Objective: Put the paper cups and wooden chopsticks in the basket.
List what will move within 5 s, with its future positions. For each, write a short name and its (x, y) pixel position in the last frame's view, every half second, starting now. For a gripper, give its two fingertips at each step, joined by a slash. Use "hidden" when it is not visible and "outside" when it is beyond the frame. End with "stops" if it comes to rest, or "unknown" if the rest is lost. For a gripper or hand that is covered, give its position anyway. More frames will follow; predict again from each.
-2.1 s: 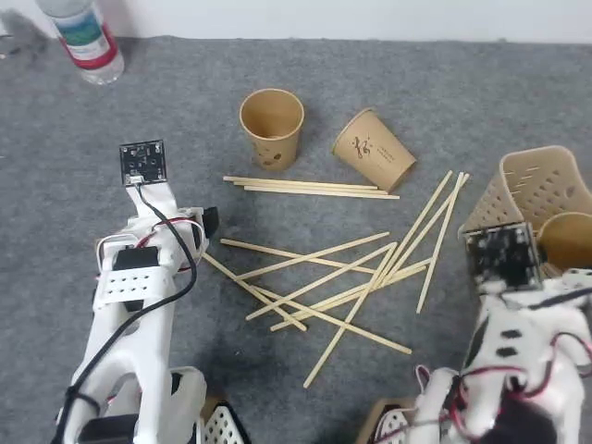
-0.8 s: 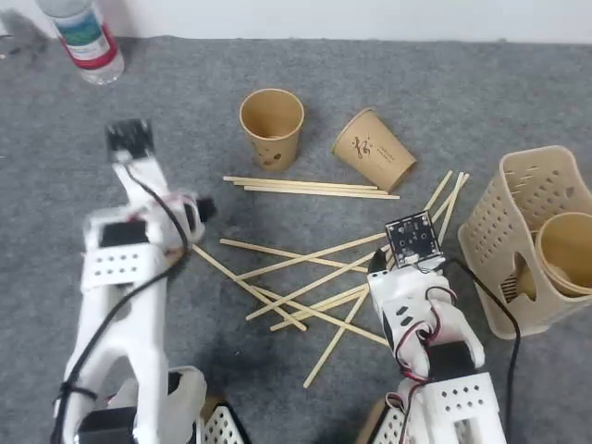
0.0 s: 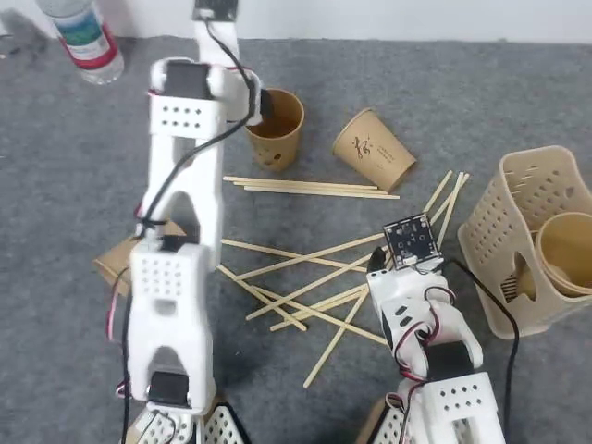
brown paper cup: (272, 129) (271, 129) (275, 117) (294, 96) (330, 113) (372, 156) (396, 179) (368, 157) (351, 142) (378, 155) (405, 168)
left gripper: (220, 111)/(269, 105) (240, 121)/(262, 119) (252, 113)/(262, 113) (264, 94)/(275, 95) (296, 98)/(307, 101) (338, 115)/(350, 122) (361, 117)/(374, 127) (323, 100)/(339, 105) (299, 89)/(318, 92) (334, 106)/(349, 111) (369, 124)/(379, 130)
right gripper: (378, 248)/(426, 237) (378, 248)/(424, 236) (378, 247)/(423, 235) (377, 246)/(422, 235) (375, 250)/(418, 238) (371, 257)/(412, 244) (368, 265)/(407, 250) (449, 300)/(482, 285) (515, 329)/(543, 313) (521, 333)/(554, 316) (527, 338)/(564, 319)

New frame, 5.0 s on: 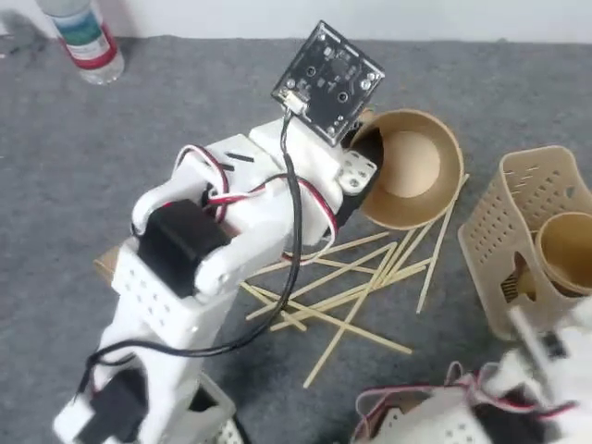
brown paper cup: (405, 168) (480, 190) (554, 226) (584, 241) (580, 246) (575, 252) (571, 255) stops
left gripper: (369, 124)/(379, 130) (447, 149)/(457, 156) (529, 192)/(538, 199) (575, 207)/(585, 216) (565, 192)/(587, 213) (555, 178)/(589, 209) (543, 140)/(581, 169) (393, 98)/(442, 115) (181, 79)/(241, 80) (115, 156)/(170, 149) (152, 186)/(206, 180)
right gripper: (527, 338)/(564, 319) outside outside outside outside outside outside outside outside (427, 198)/(466, 172) (404, 241)/(414, 198)

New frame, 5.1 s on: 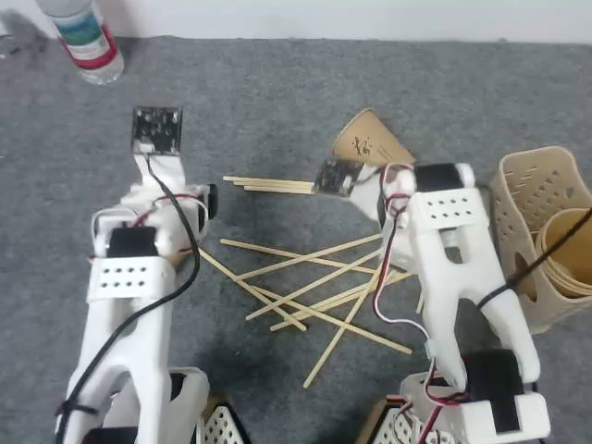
wooden chopstick: (413, 230) (413, 230) (414, 230) hidden hidden hidden hidden hidden (583, 139) (586, 143) (561, 180)
wooden chopstick: (440, 242) (441, 243) (442, 244) hidden hidden hidden hidden hidden (577, 144) (580, 147) (553, 182)
wooden chopstick: (425, 231) (425, 231) (425, 231) (425, 245) (426, 258) stops
wooden chopstick: (351, 315) (348, 315) (346, 314) (339, 310) (332, 307) stops
left gripper: (159, 192)/(214, 187) (163, 192)/(217, 189) (168, 192)/(221, 190) (168, 192)/(222, 191) (168, 193)/(222, 191) (168, 194)/(222, 192) stops
right gripper: (400, 250)/(403, 203) (403, 259)/(406, 214) (406, 268)/(408, 224) (407, 247)/(408, 221) (403, 209)/(403, 201) (387, 147)/(390, 140) (386, 110)/(393, 104) (455, 116)/(465, 110) (569, 112)/(583, 109) (578, 96)/(590, 96) outside

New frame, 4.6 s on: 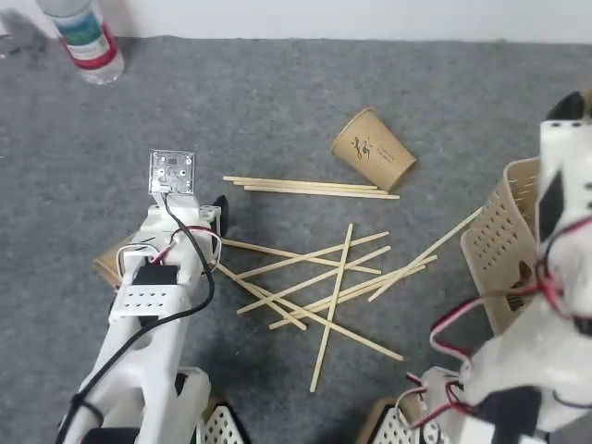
wooden chopstick: (586, 143) (555, 190) (551, 196) hidden hidden hidden (553, 216) stops
wooden chopstick: (581, 148) (546, 191) (540, 196) hidden hidden hidden hidden (508, 200) stops
left gripper: (170, 197)/(223, 196) (170, 197)/(223, 196) (170, 197)/(223, 196) (170, 197)/(223, 196) (170, 197)/(223, 196) (170, 197)/(223, 196) (170, 197)/(223, 196) (170, 196)/(223, 195) (169, 194)/(223, 193) (169, 193)/(223, 191) (169, 190)/(236, 189)
right gripper: (580, 92)/(590, 93) outside outside outside outside (525, 134)/(583, 134) (434, 176)/(492, 169) (402, 191)/(448, 185) (375, 207)/(407, 198) (364, 214)/(390, 203) (364, 214)/(390, 203)

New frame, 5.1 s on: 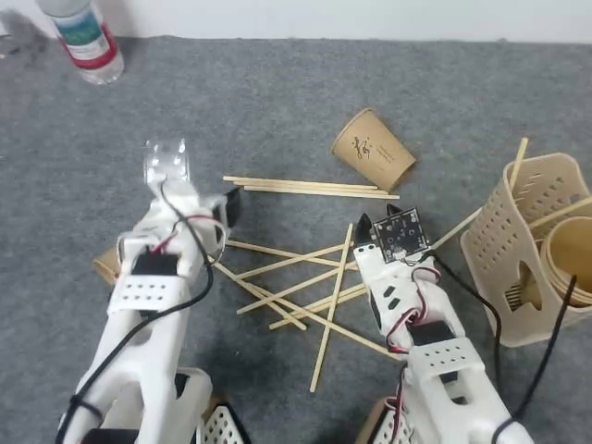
brown paper cup: (143, 260) (143, 260) (143, 260) (143, 260) (143, 260) (143, 260) (143, 260) (143, 260) (144, 260) (153, 258) (169, 249)
wooden chopstick: (553, 216) (553, 216) (553, 216) (553, 228) stops
left gripper: (169, 189)/(240, 188) (218, 102)/(292, 105) (252, 96)/(310, 99) (226, 99)/(274, 100) (191, 111)/(237, 113) (150, 125)/(196, 132) (120, 158)/(163, 170) (108, 216)/(142, 237) (102, 261)/(127, 288) (121, 248)/(140, 273) (142, 220)/(163, 247)
right gripper: (364, 214)/(390, 203) (394, 208)/(420, 202) stops

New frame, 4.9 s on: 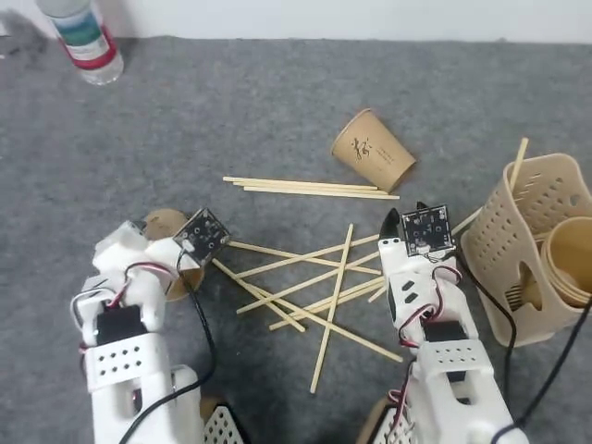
brown paper cup: (168, 255) (171, 223) (165, 207) (152, 216) (159, 214) (188, 199) (216, 184) (268, 192) (293, 209) (303, 212) (312, 214)
left gripper: (141, 226)/(162, 254) (150, 198)/(167, 216) (145, 184)/(159, 193) (124, 201)/(143, 208) (128, 215)/(154, 224) (158, 202)/(177, 209) (187, 188)/(200, 193) (239, 192)/(249, 195) (264, 203)/(274, 206) (274, 204)/(284, 207) (282, 205)/(292, 208)
right gripper: (394, 208)/(420, 202) (389, 209)/(415, 202) (387, 209)/(413, 202) (387, 209)/(413, 202) (387, 209)/(413, 202) (387, 209)/(413, 202) (387, 209)/(413, 202) (387, 209)/(413, 202) (376, 204)/(403, 196) (360, 196)/(387, 187) (346, 190)/(374, 179)

